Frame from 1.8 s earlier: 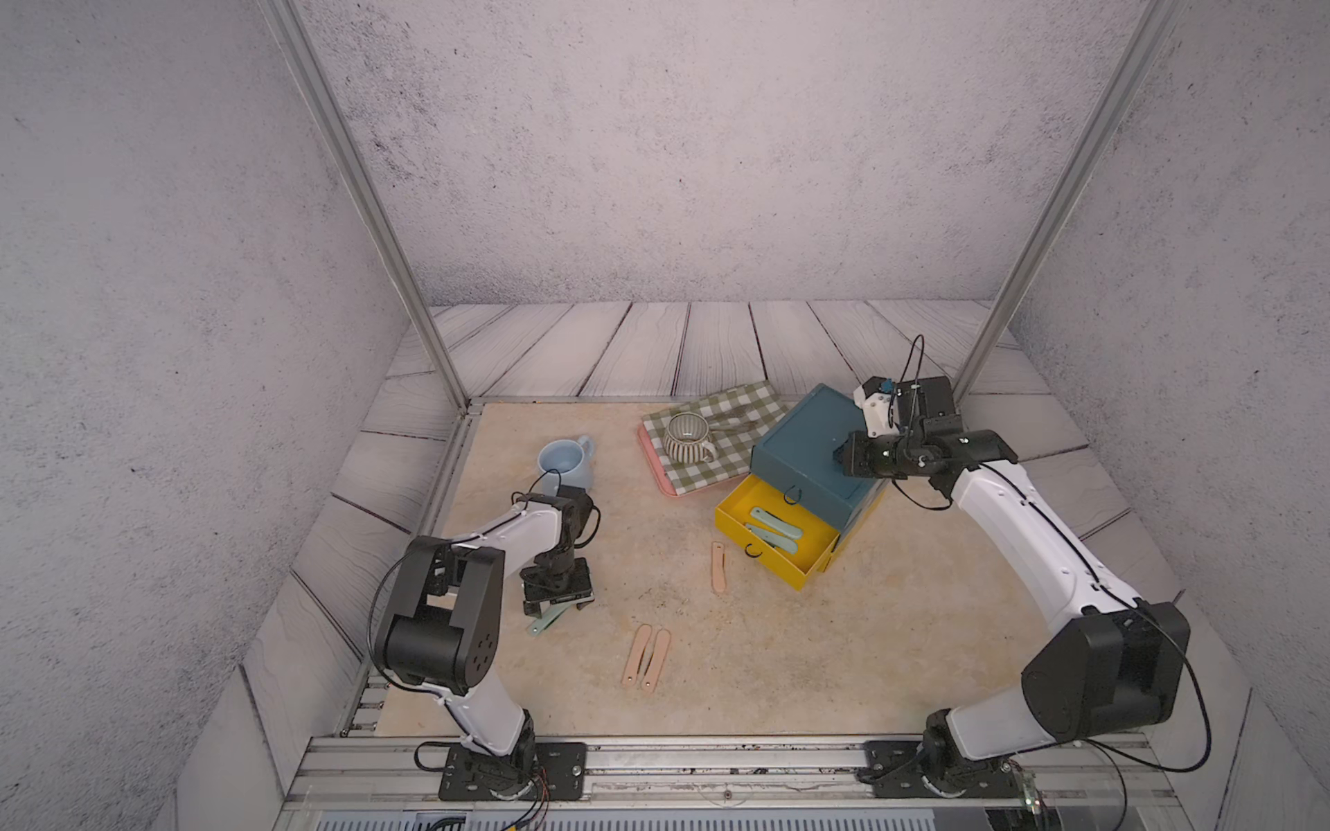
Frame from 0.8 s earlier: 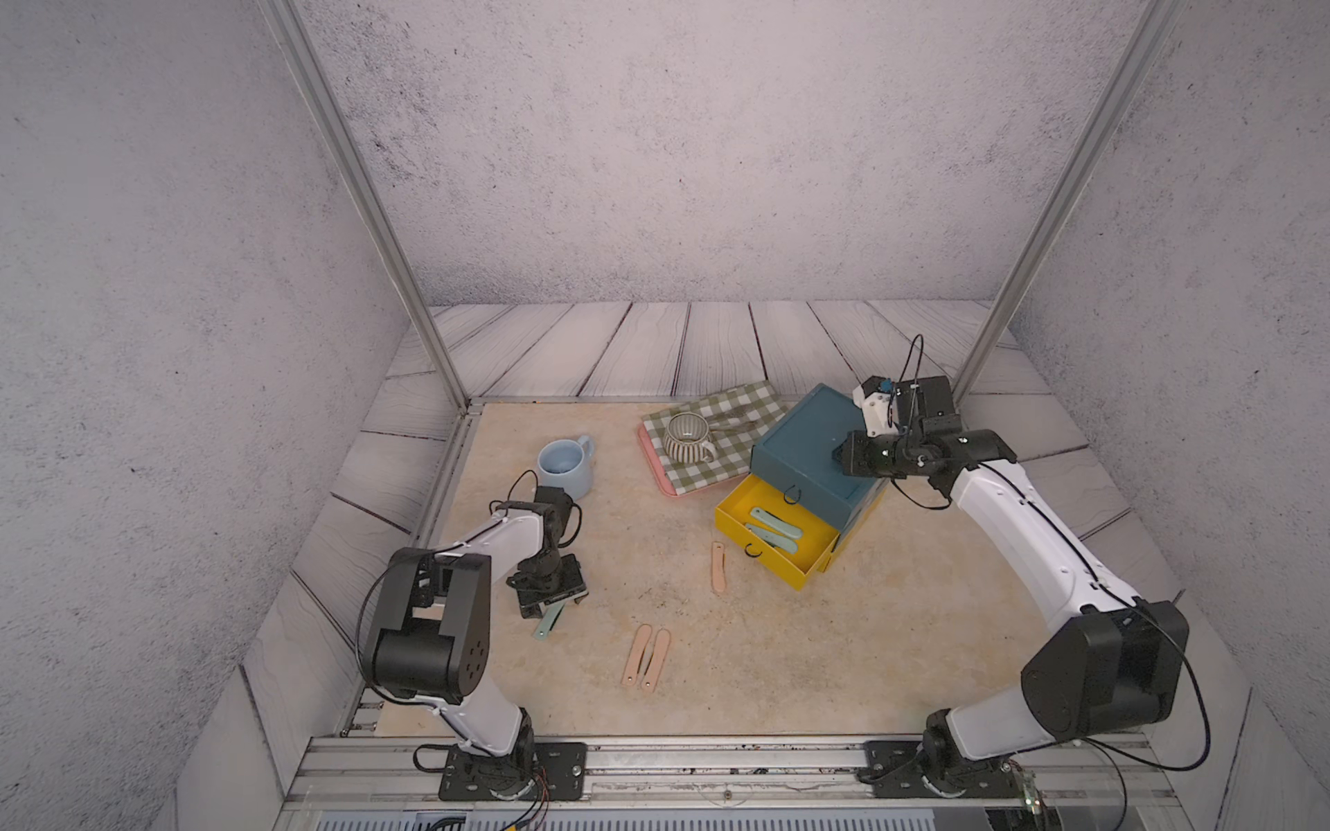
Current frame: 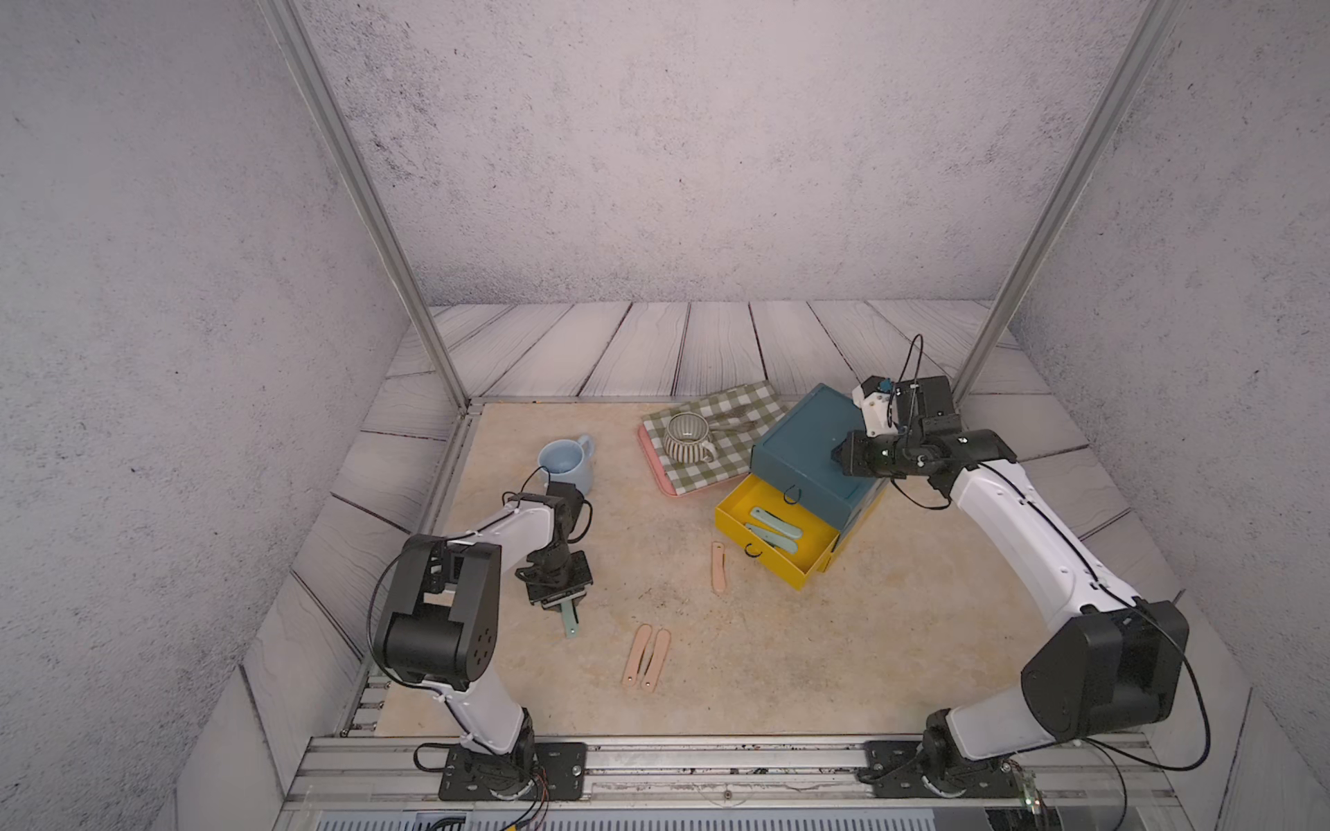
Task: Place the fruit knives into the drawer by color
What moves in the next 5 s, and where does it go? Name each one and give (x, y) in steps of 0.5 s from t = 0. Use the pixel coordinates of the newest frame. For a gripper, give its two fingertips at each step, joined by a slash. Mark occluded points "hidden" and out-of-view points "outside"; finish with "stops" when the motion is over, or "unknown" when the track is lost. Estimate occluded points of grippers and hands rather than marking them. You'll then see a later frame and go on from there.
light teal fruit knife: (567, 613) (576, 607) (578, 605) (580, 607) (582, 607) (603, 609) (664, 564) (711, 540) (750, 528) (774, 523) (775, 526)
robot's left gripper: (562, 610)/(577, 605) (569, 607)/(590, 601) (572, 609)/(592, 603) (573, 611)/(592, 605) (578, 610)/(589, 607) (598, 608)/(610, 605) (654, 558)/(666, 556) (722, 525)/(734, 521) (765, 521)/(776, 516) stops

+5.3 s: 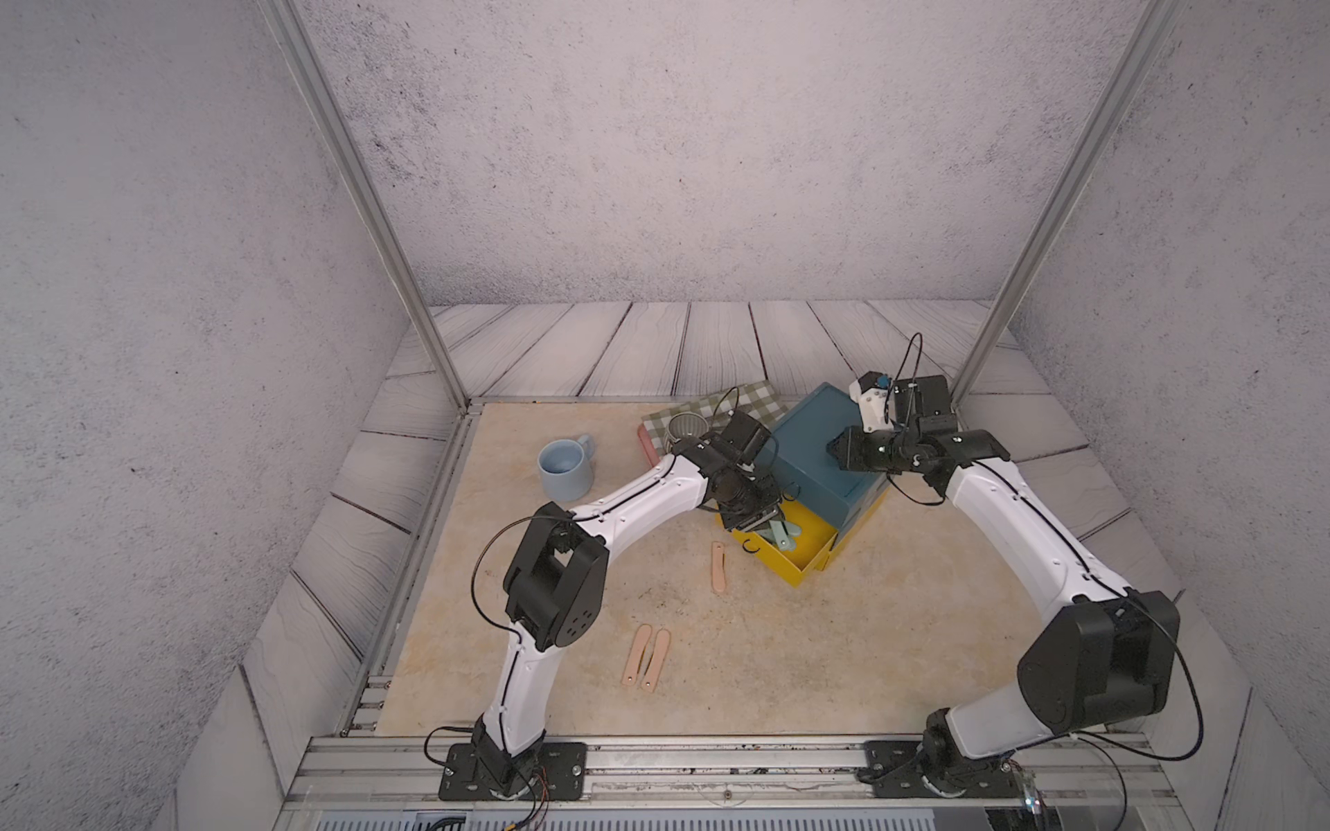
light teal fruit knife: (775, 528) (783, 532) (792, 536) (792, 536) (792, 536) (797, 532) (803, 527) (810, 521) hidden hidden hidden
yellow drawer with ring handle: (777, 528) (777, 528) (777, 528) (777, 528) (777, 528) (783, 523) (791, 516) (800, 509) (807, 503) (815, 497) (819, 494)
robot's left gripper: (773, 524)/(784, 518) (772, 525)/(787, 516) (773, 521)/(788, 513) (779, 488)/(780, 487) (745, 546)/(745, 546) (751, 548)/(752, 548) (767, 535)/(768, 535) (779, 528)/(779, 527) (785, 519)/(786, 519) (797, 504)/(798, 504) (799, 500)/(803, 497)

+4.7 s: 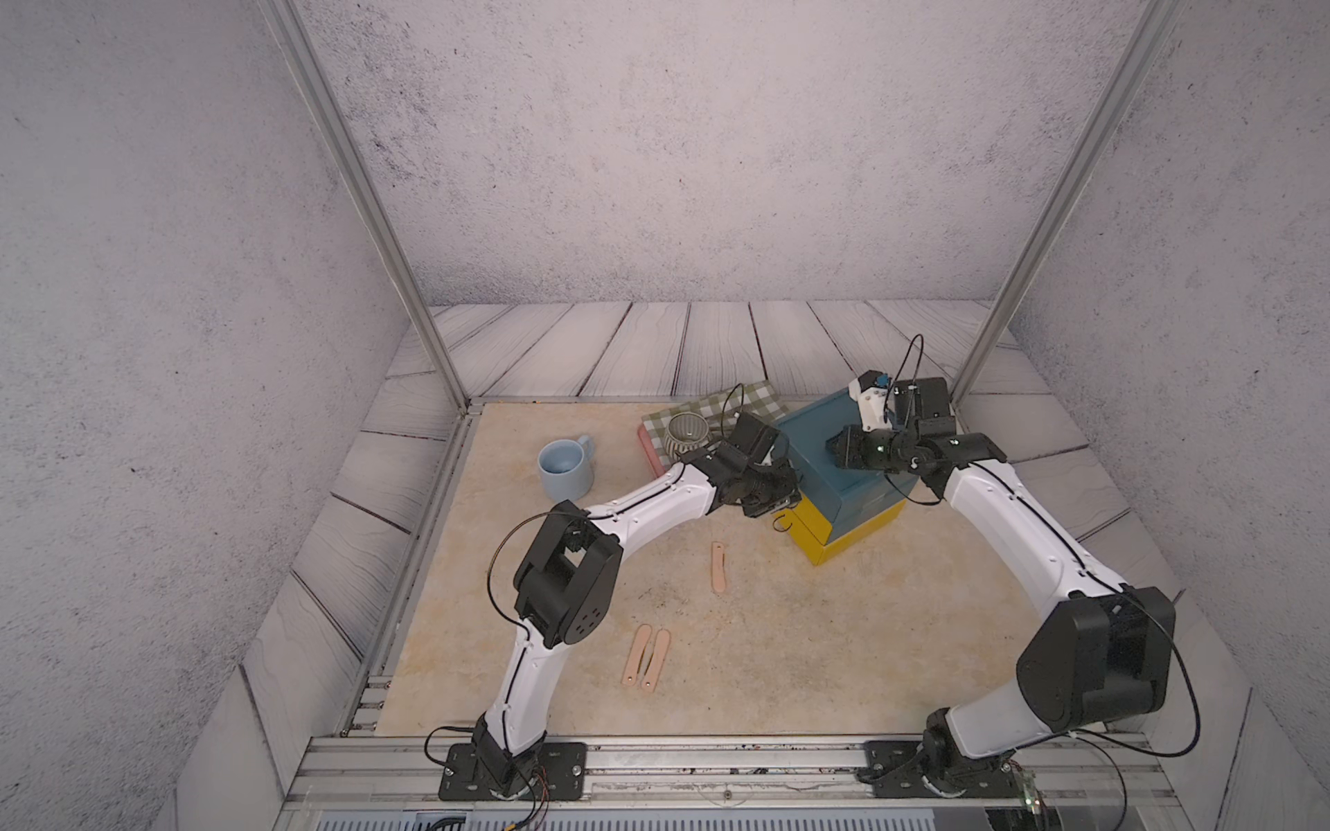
pink fruit knife: (719, 569) (719, 569) (719, 569) (719, 569) (719, 569) (711, 567) (696, 563) stops
robot's left gripper: (801, 497)/(802, 497) (794, 499)/(800, 496) (765, 538)/(779, 532) (761, 548)/(782, 536) (748, 560)/(759, 554) (728, 571)/(731, 570) (682, 578)/(685, 576) (678, 560)/(704, 557) (682, 566)/(711, 584) (685, 551)/(712, 576) (682, 547)/(702, 562)

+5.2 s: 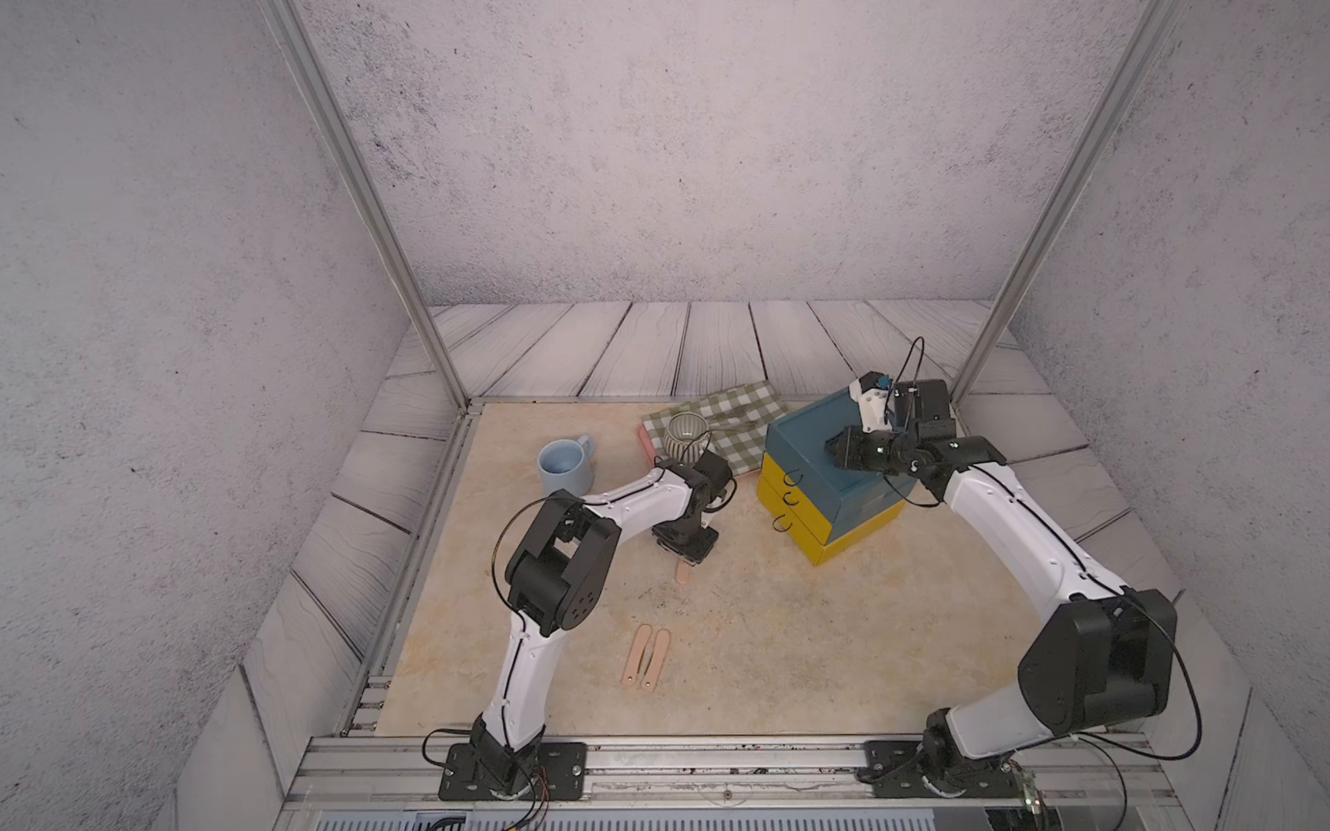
yellow drawer with ring handle: (815, 513) (815, 513) (815, 513) (815, 513) (815, 513) (815, 513) (813, 514) (799, 522) (779, 532) stops
pink fruit knife: (686, 557) (644, 563) stops
robot's left gripper: (679, 552)/(694, 561) (640, 568)/(653, 572) (628, 566)/(657, 569) (736, 542)/(762, 536) (764, 526)/(784, 516) (776, 519)/(784, 514) (783, 519)/(785, 518) (760, 533)/(762, 532) (732, 550)/(746, 544) (711, 540)/(735, 533) (618, 559)/(647, 560)

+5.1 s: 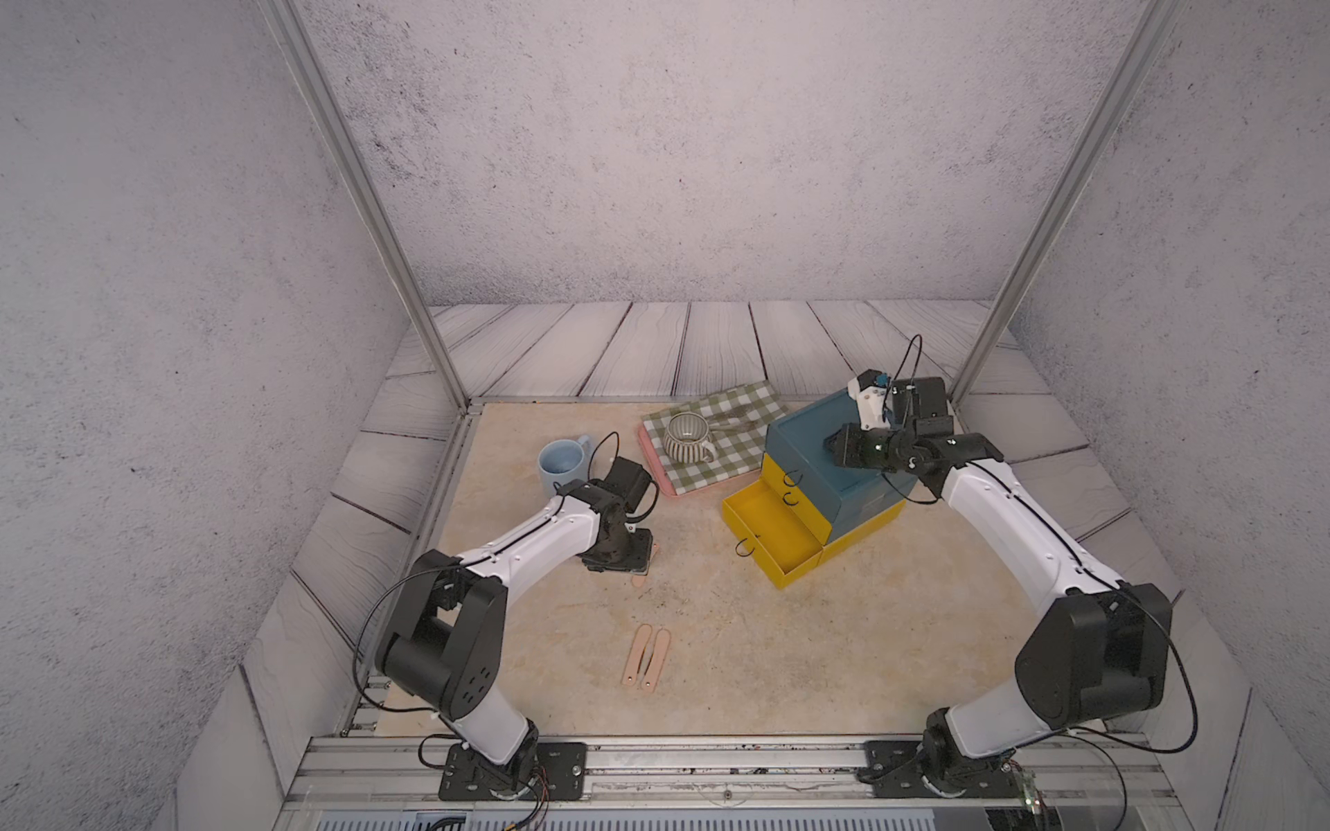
pink fruit knife: (640, 563) (640, 563) (640, 563) (660, 563) (693, 552) (748, 524) (767, 526) (771, 526) (774, 531) (777, 542) (777, 542)
robot's left gripper: (615, 565)/(644, 567) (625, 566)/(653, 571) (638, 563)/(650, 565) (645, 566)/(654, 567) (686, 544)/(696, 544) (747, 518)/(756, 515) (767, 522)/(775, 519) (769, 529)/(777, 525) (770, 528)/(785, 522) (764, 514)/(782, 508) (645, 587)/(670, 591)

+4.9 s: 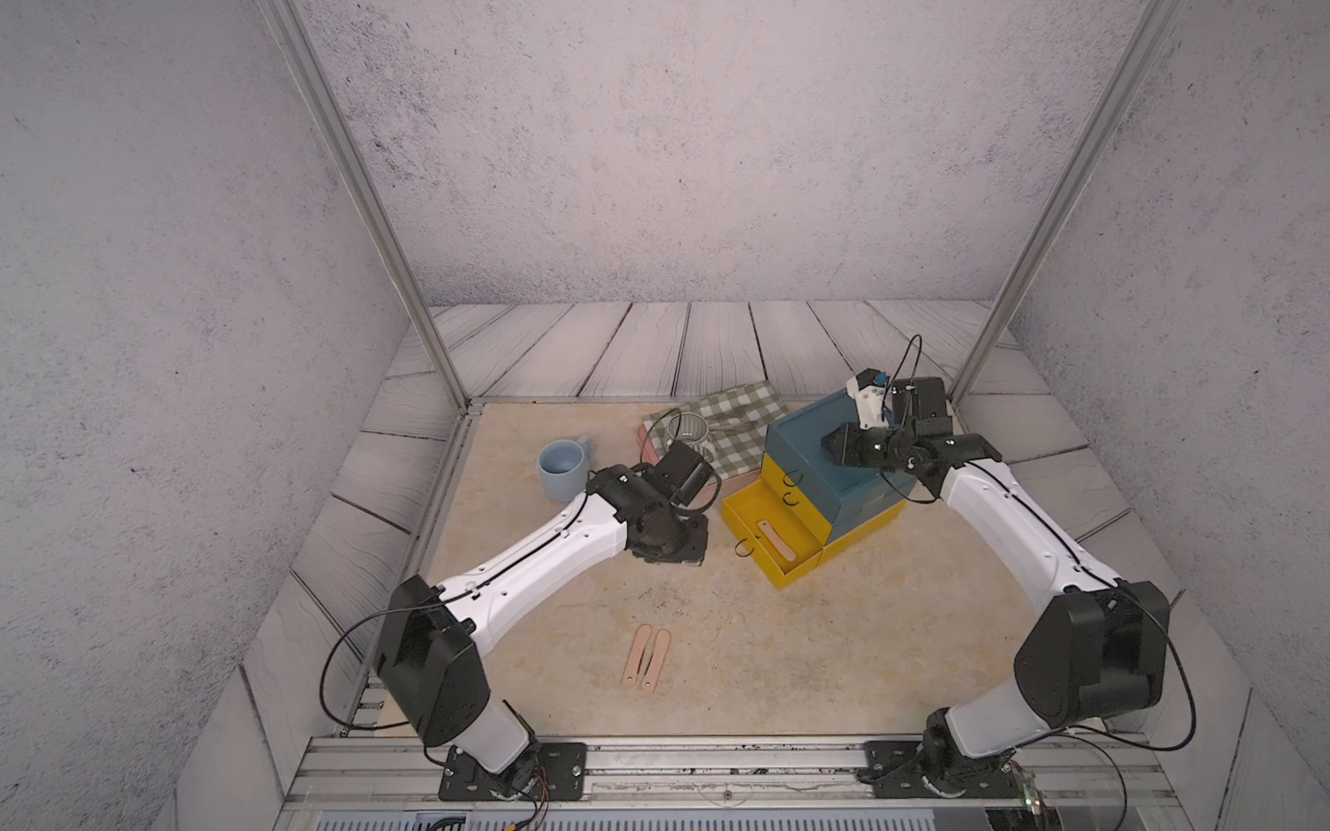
pink fruit knife: (657, 659) (657, 659) (657, 659) (657, 659) (658, 658) (664, 653) (702, 611) (737, 552) (762, 525) (772, 521) (775, 533)
robot's left gripper: (677, 552)/(701, 554) (608, 631)/(635, 638) (639, 645)/(665, 654) (647, 656)/(672, 663) (651, 661)/(670, 666) (653, 658)/(667, 662) (696, 609)/(709, 613) (739, 543)/(753, 545) (757, 517)/(770, 514) (768, 514)/(780, 510) (769, 522)/(782, 518)

